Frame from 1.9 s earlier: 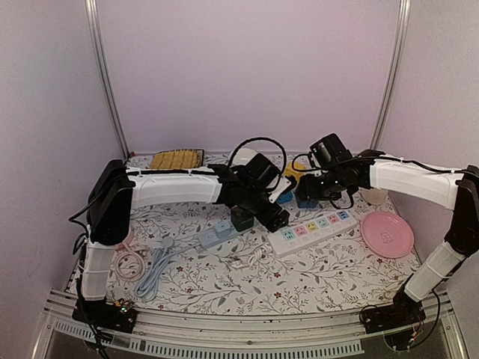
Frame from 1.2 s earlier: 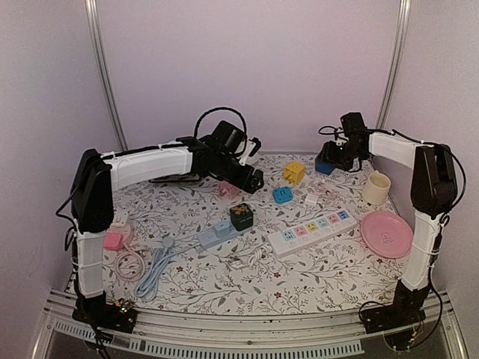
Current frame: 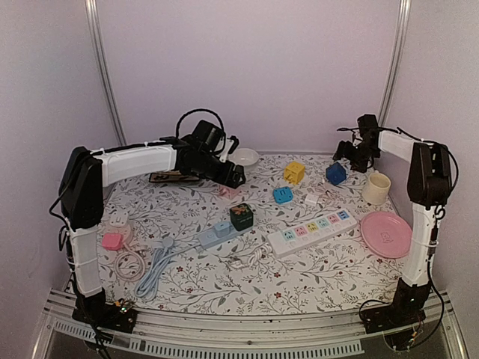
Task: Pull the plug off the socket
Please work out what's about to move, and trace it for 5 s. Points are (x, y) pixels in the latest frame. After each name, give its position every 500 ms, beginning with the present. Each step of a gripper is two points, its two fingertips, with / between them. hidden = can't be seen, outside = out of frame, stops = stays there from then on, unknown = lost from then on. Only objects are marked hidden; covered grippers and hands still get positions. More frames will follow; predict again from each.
robot's left gripper: (222, 175)/(244, 181) (214, 185)/(237, 189) (199, 200)/(222, 203) (196, 212)/(219, 214) (201, 218)/(225, 221) (200, 225)/(224, 227) (204, 223)/(228, 225) (206, 222)/(229, 224) (205, 219)/(226, 222) (207, 215)/(225, 216) (214, 215)/(225, 215)
robot's right gripper: (333, 158)/(350, 168) (306, 161)/(327, 166) (258, 193)/(281, 189) (235, 211)/(258, 203) (231, 217)/(251, 210) (233, 216)/(249, 210) (235, 211)/(250, 203) (236, 212)/(251, 205) (233, 209)/(248, 204) stops

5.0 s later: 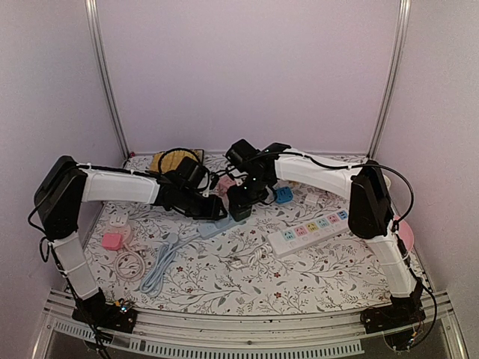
dark green cube adapter: (239, 209) (241, 206) (242, 206) (243, 207) (246, 206) (240, 202) (255, 185) (258, 185) (262, 193) (266, 197) (266, 197)
robot's left gripper: (214, 215)/(225, 215) (218, 217)/(227, 217) (219, 215)/(228, 215) (221, 216)/(230, 215) (220, 216)/(229, 215) (218, 213)/(226, 212) (215, 210)/(226, 210) (217, 202)/(233, 205) (220, 209)/(235, 216) (223, 212)/(234, 218) (228, 216)/(235, 220)
robot's right gripper: (232, 208)/(247, 203) (233, 207)/(248, 201) (234, 207)/(249, 200) (235, 210)/(249, 203) (238, 206)/(252, 201) (232, 205)/(247, 198) (251, 185)/(266, 183) (251, 185)/(265, 185) (249, 186)/(271, 186) (253, 177)/(275, 177) (243, 191)/(257, 191)

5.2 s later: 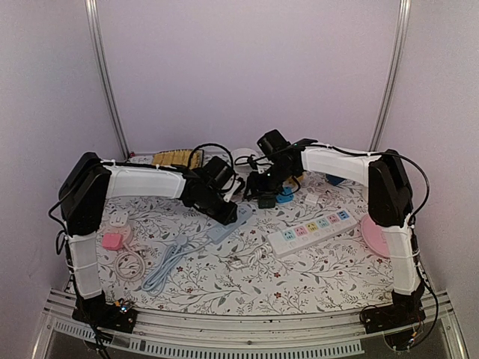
small light blue plug: (228, 221) (230, 221) (232, 221) (233, 221) (232, 221) (231, 221) (231, 221) (229, 222) (227, 212) (215, 200) (204, 202)
robot's left gripper: (228, 217)/(235, 221) (230, 218)/(237, 221) (232, 216)/(239, 220) (232, 215)/(239, 217) (232, 217)/(239, 220) (230, 216)/(237, 219) (229, 215)/(236, 217) (231, 216)/(237, 220) (229, 204)/(236, 209) (217, 197)/(224, 200) (202, 201)/(209, 199)
robot's right gripper: (244, 198)/(254, 198) (242, 208)/(245, 209) (243, 214)/(245, 214) (245, 215)/(246, 215) (244, 215)/(246, 215) (244, 215)/(246, 215) (243, 214)/(245, 214) (243, 215)/(245, 215) (242, 216)/(243, 216) (242, 213)/(243, 213) (249, 179)/(255, 179)

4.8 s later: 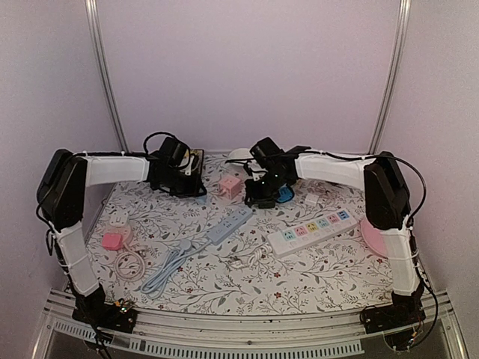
small light blue plug: (201, 199) (208, 206) stops
round pale pink socket: (118, 236) (118, 236) (118, 236) (118, 236) (118, 236) (118, 236) (120, 234) (125, 231) (136, 229) (151, 227) (193, 227)
bright pink plug: (112, 241) (112, 241) (112, 241) (112, 241) (112, 241) (112, 241) (114, 239) (118, 233) (128, 227) (141, 222) (181, 221)
white square plug: (119, 219) (119, 219) (119, 219) (119, 219) hidden (119, 219) (121, 218) (129, 215) (144, 214) (163, 215) (207, 218)
robot's left gripper: (199, 194)/(206, 194) (206, 202)/(214, 200) (186, 195)/(206, 190) (138, 209)/(159, 198) (104, 246)/(123, 227) (109, 257)/(120, 234) (111, 249)/(117, 231) (114, 241)/(117, 232) (123, 230)/(125, 226) (135, 223)/(138, 220) (176, 221)/(179, 219)
robot's right gripper: (246, 202)/(251, 202) (260, 156)/(270, 156) (281, 148)/(299, 149) (289, 168)/(312, 167) (286, 171)/(308, 169) (284, 175)/(306, 172) (285, 176)/(307, 171) (284, 183)/(305, 177) (280, 187)/(300, 183) (269, 187)/(288, 185) (244, 197)/(261, 199)

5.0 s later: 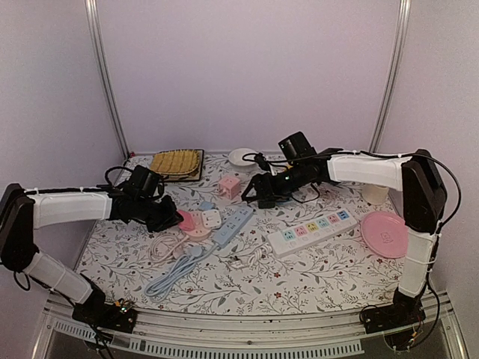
light blue power strip: (233, 227) (257, 235) (264, 238) stops
round pale pink socket: (196, 227) (231, 234) (237, 235) (234, 234) (233, 234) (232, 233) (232, 233) (232, 233) (234, 232) stops
bright pink plug: (184, 221) (218, 227) (224, 228) (220, 228) (220, 228) (219, 228) (219, 228) (220, 228) stops
white square plug: (211, 218) (246, 226) (252, 225) (248, 224) (246, 223) (244, 222) (243, 222) (244, 221) (245, 220) (245, 218) (243, 210)
robot's left gripper: (179, 222)/(182, 219) (215, 229)/(219, 227) (217, 230)/(220, 227) (214, 230)/(218, 227) (214, 230)/(217, 227) (214, 229)/(217, 227) (214, 230)/(218, 227) (215, 229)/(219, 226) (216, 229)/(219, 226) (215, 229)/(218, 226) (218, 227)/(222, 225)
robot's right gripper: (243, 198)/(260, 200) (240, 212)/(255, 215) (246, 218)/(263, 219) (244, 217)/(258, 220) (243, 221)/(256, 222) (243, 219)/(250, 221) (242, 218)/(249, 220) (240, 221)/(247, 223) (240, 223)/(243, 224) (239, 222)/(242, 224) (238, 213)/(240, 215)

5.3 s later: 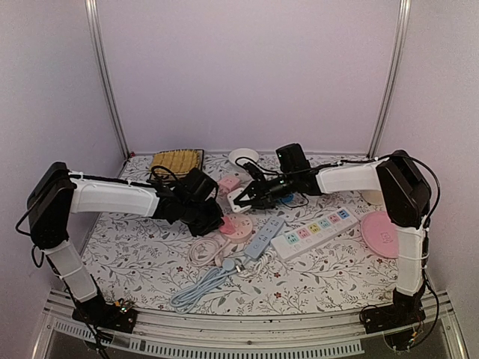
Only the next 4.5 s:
bright pink plug: (225, 225) (217, 228) (216, 228) (216, 228) (217, 229) (217, 229) (216, 229) stops
white square plug: (239, 200) (258, 200) (247, 201) (244, 201) hidden hidden hidden hidden hidden hidden
robot's left gripper: (218, 227)/(222, 224) (210, 229)/(214, 227) (210, 229)/(213, 227) (210, 229)/(214, 227) (211, 230)/(215, 227) (211, 231)/(215, 229) (211, 231)/(214, 229) (211, 228)/(214, 226) stops
robot's right gripper: (236, 202)/(238, 204) (253, 198)/(257, 199) (253, 200)/(260, 201) (237, 206)/(245, 205) (231, 228)/(236, 227) (231, 226)/(236, 226) (230, 225)/(234, 224) stops

